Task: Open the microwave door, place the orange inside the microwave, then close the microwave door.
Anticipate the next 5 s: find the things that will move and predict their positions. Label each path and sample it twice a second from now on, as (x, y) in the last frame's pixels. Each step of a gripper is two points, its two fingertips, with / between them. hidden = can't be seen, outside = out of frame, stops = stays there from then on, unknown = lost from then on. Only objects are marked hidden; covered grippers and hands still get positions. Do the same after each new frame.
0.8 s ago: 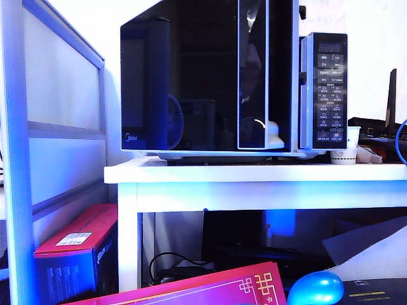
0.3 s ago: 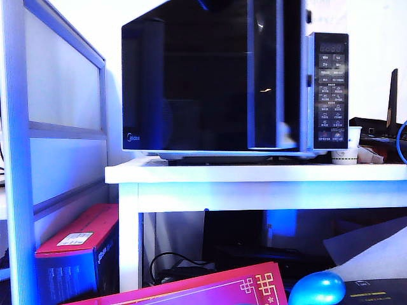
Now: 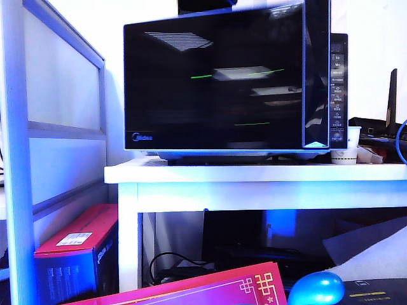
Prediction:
black microwave door: (227, 80) (227, 79) (227, 80) (224, 83) (222, 86) (219, 88) stops
black robot gripper: (230, 6)/(233, 4) (229, 8)/(232, 7) (234, 25)/(237, 23) (243, 39)/(246, 38) (252, 54)/(255, 52) (259, 65)/(263, 63) (253, 67)/(256, 65) outside outside outside outside

